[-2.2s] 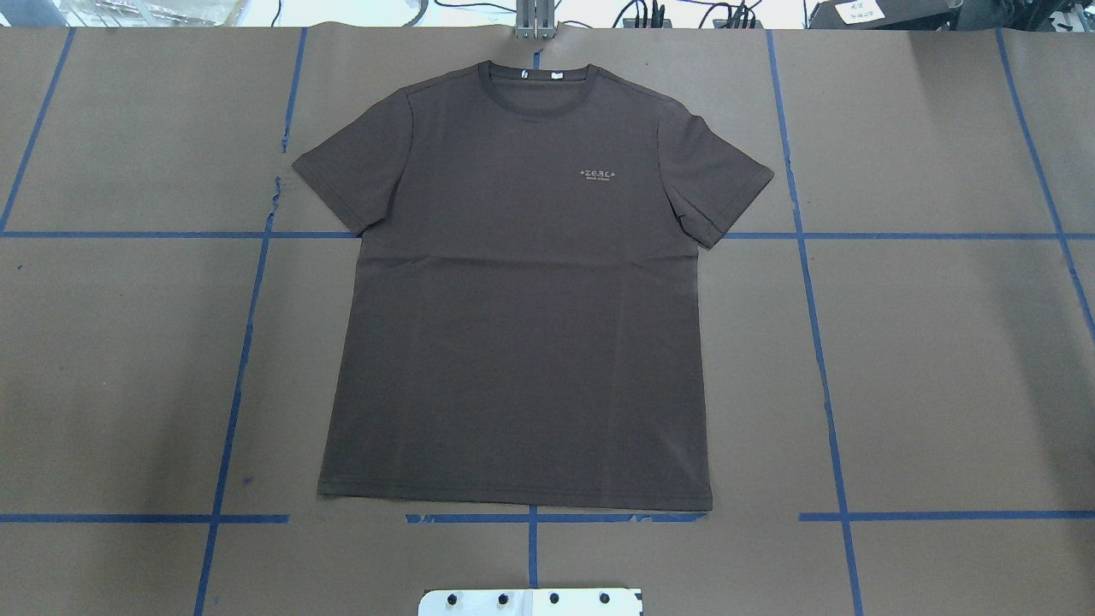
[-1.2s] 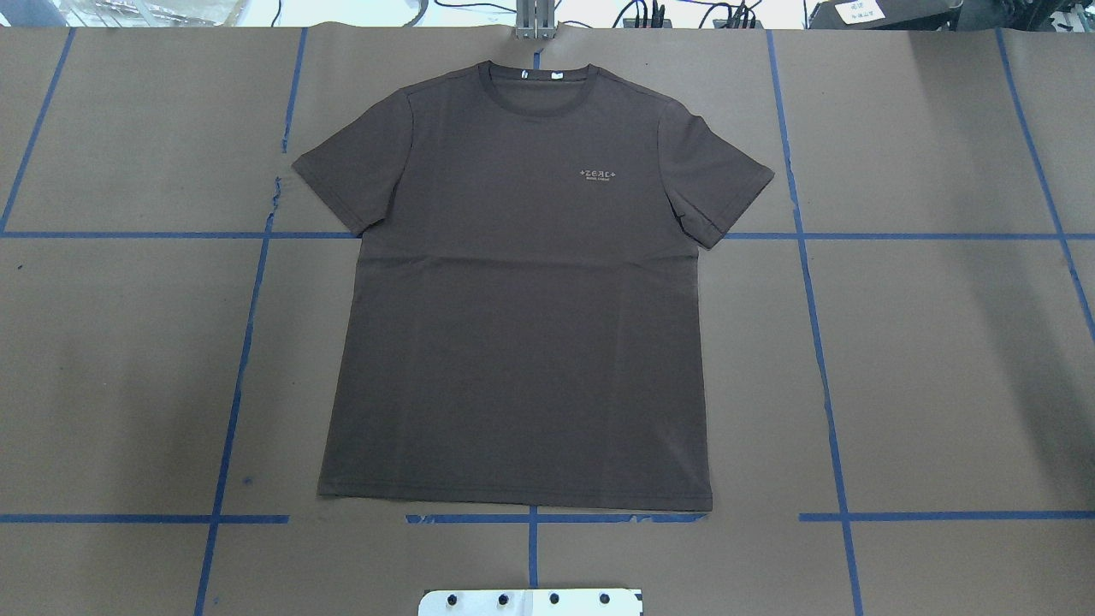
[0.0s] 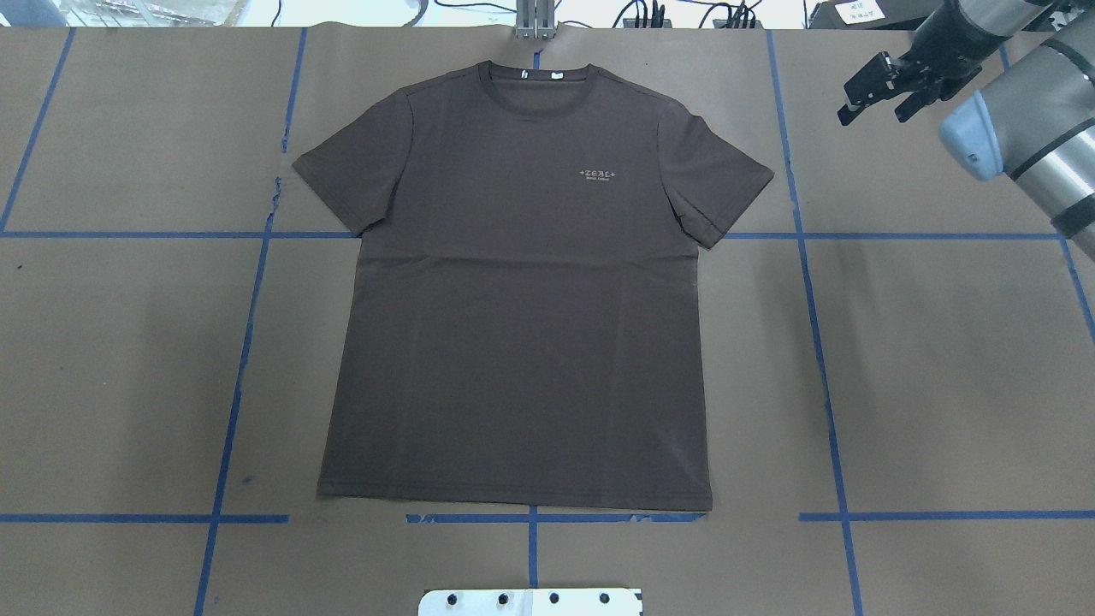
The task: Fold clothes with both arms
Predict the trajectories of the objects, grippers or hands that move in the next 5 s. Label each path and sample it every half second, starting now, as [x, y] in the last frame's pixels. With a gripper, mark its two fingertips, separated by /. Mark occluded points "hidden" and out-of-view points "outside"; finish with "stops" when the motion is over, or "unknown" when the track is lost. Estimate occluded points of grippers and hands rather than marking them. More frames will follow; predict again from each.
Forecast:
robot's left gripper: outside outside outside outside outside outside outside outside outside outside outside/[31, 105]
robot's right gripper: [841, 122]/[894, 119] [766, 157]/[819, 153] [739, 165]/[792, 161] [738, 176]/[791, 171] [742, 179]/[791, 175] [759, 180]/[766, 180] [743, 168]/[744, 168] [666, 149]/[667, 149] [601, 159]/[602, 159] [580, 165]/[610, 158] [610, 173]/[668, 168]

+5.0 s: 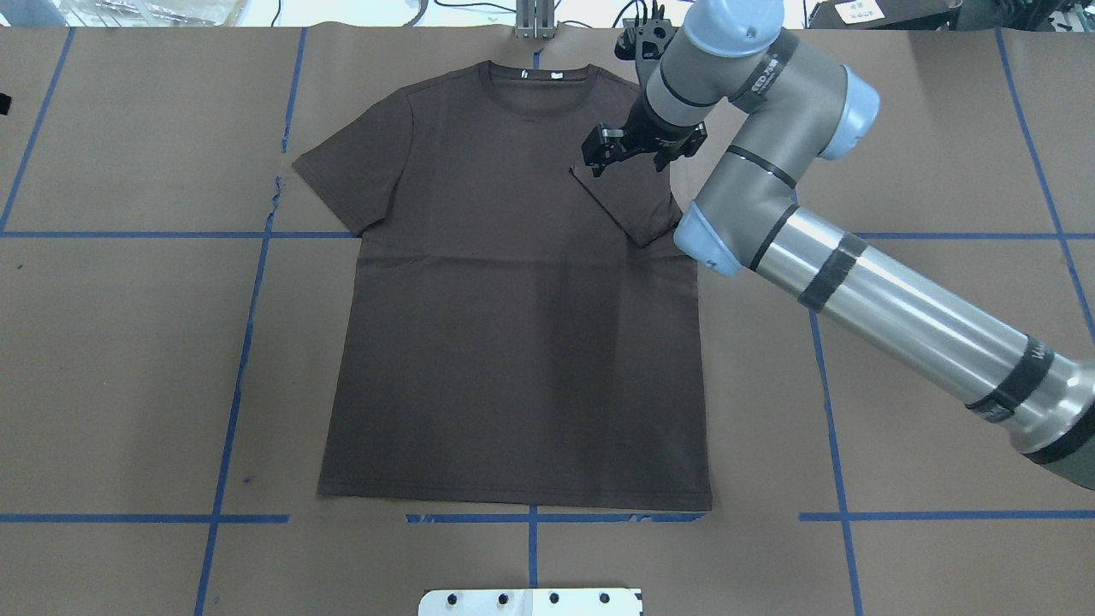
robot's left gripper: outside/[14, 106] [164, 128]/[227, 124] [241, 138]/[299, 129] [275, 154]/[330, 147] [282, 158]/[333, 152] [284, 158]/[332, 153] [287, 158]/[331, 154] [295, 158]/[326, 154] [318, 152]/[319, 152] [381, 110]/[382, 110] [449, 118]/[450, 117]
robot's right gripper: [602, 172]/[659, 167] [717, 183]/[785, 177] [767, 195]/[836, 184] stops

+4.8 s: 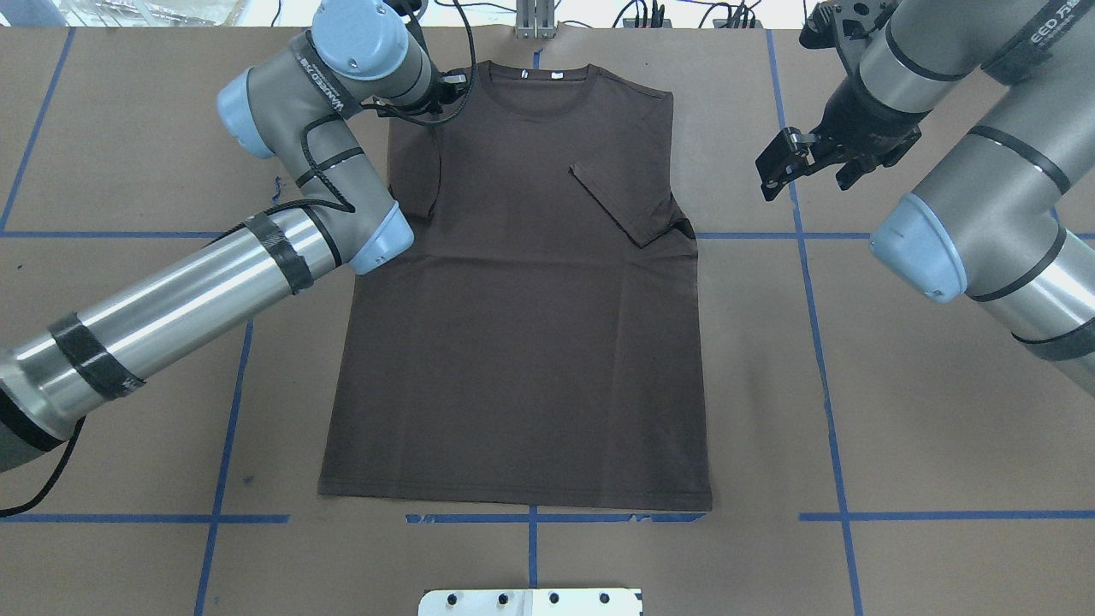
robot's left gripper: [436, 109]/[438, 109] [451, 132]/[466, 127] [447, 144]/[500, 133] [365, 176]/[431, 174] [292, 199]/[362, 203] stops
robot's right gripper: [767, 195]/[836, 185] [768, 194]/[837, 184] [773, 198]/[844, 192] [751, 263]/[821, 266] [684, 379]/[750, 390] [663, 441]/[720, 450] [662, 469]/[723, 477] [671, 481]/[730, 489] [676, 492]/[735, 499] [690, 498]/[714, 501] [698, 498]/[700, 498]

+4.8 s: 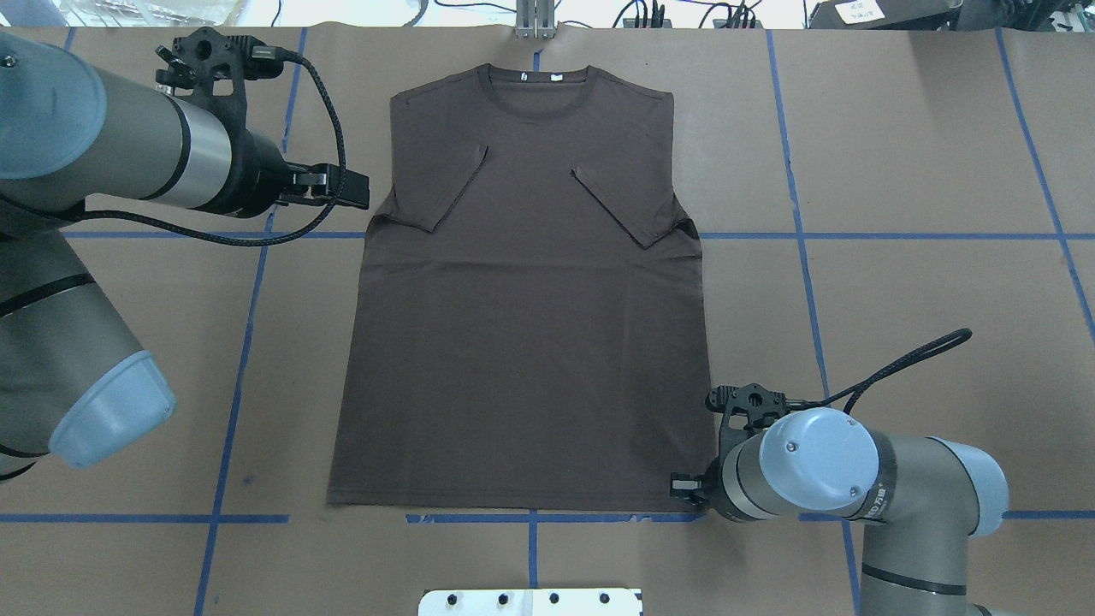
dark brown t-shirt: [529, 301] [529, 301] [528, 300] [527, 299] [527, 299] [527, 299] [527, 299] [524, 302] [520, 305] [520, 305] [517, 335]
robot's left gripper: [292, 195]/[364, 199] [290, 220]/[362, 220] [312, 375]/[381, 358] [299, 482]/[367, 456] [300, 502]/[366, 475] [301, 503]/[365, 476] [310, 502]/[370, 476] [338, 492]/[356, 484] [355, 488]/[357, 487] [358, 483]/[361, 482] [339, 521]/[342, 520]
robot's right gripper: [701, 499]/[702, 500] [689, 494]/[691, 495] [676, 474]/[677, 474] [668, 463]/[670, 463] [665, 460]/[667, 460] [666, 458]/[668, 459] [666, 458]/[668, 459] [667, 456]/[669, 457] [668, 454]/[670, 454] [672, 454]/[674, 454] [701, 499]/[703, 499]

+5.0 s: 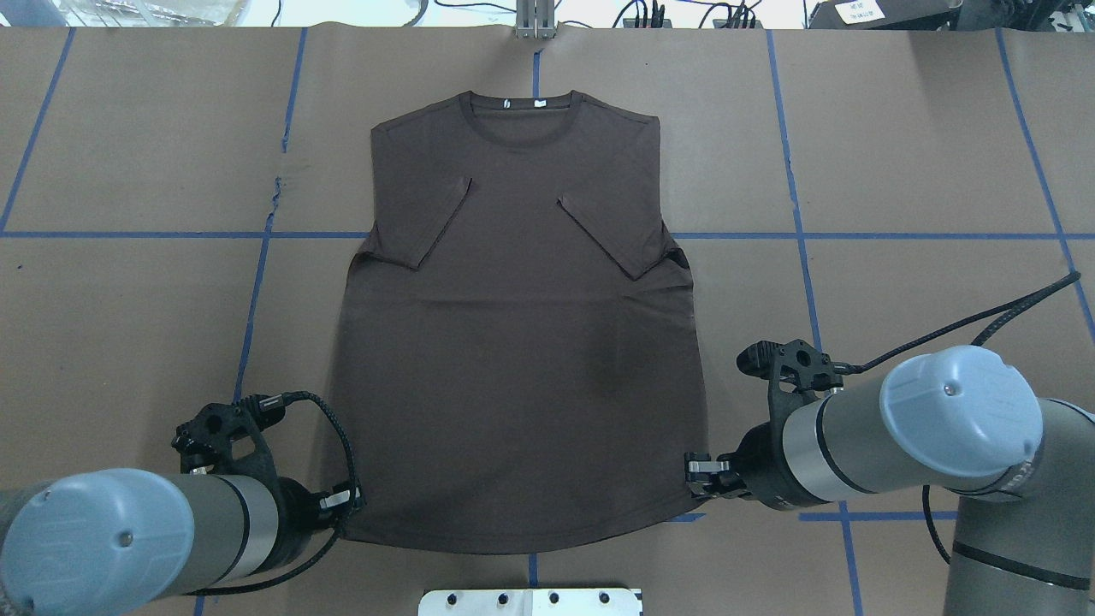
dark brown t-shirt: [517, 330] [518, 391] [516, 346] [512, 298] [508, 277] [505, 267] stops
robot's left gripper: [339, 513]/[342, 512] [321, 586]/[325, 584] [310, 478]/[314, 477] [324, 303]/[327, 302] [326, 215]/[329, 215] [335, 183]/[338, 182] [347, 169]/[350, 168] [348, 165]/[351, 164] [349, 162]/[352, 161] [336, 164]/[370, 153] [331, 159]/[390, 139]
robot's right gripper: [696, 492]/[698, 492] [735, 549]/[737, 549] [715, 430]/[717, 430] [705, 298]/[707, 298] [689, 219]/[691, 220] [662, 179]/[664, 179] [652, 160]/[653, 160] [648, 155]/[650, 156] [645, 152]/[647, 153] [629, 146]/[661, 155] [624, 228]/[681, 244]

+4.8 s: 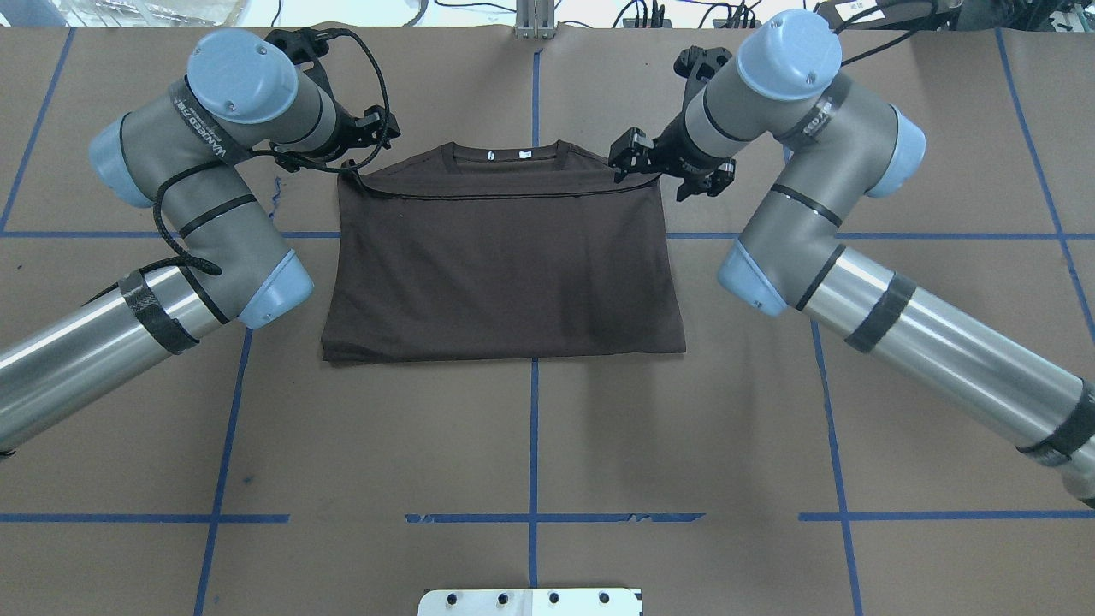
dark brown t-shirt: [503, 258] [503, 258] [503, 258] [503, 258] [530, 279] [598, 363] [635, 421] [635, 424] [635, 424] [635, 424] [621, 410]
robot's left gripper: [327, 162]/[385, 143] [335, 155]/[395, 134] [336, 154]/[397, 132] [337, 153]/[397, 132] [339, 154]/[399, 132] [346, 158]/[406, 135] [366, 183]/[426, 159] [389, 332]/[446, 302] [410, 422]/[460, 391] [421, 438]/[462, 411] [440, 425]/[443, 423]
robot's right gripper: [620, 184]/[675, 199] [638, 283]/[695, 296] [638, 314]/[690, 324] [658, 320]/[665, 321] [681, 344]/[682, 344] [754, 514]/[756, 514] [742, 588]/[766, 591] [678, 448]/[741, 464] [665, 379]/[729, 401] stops

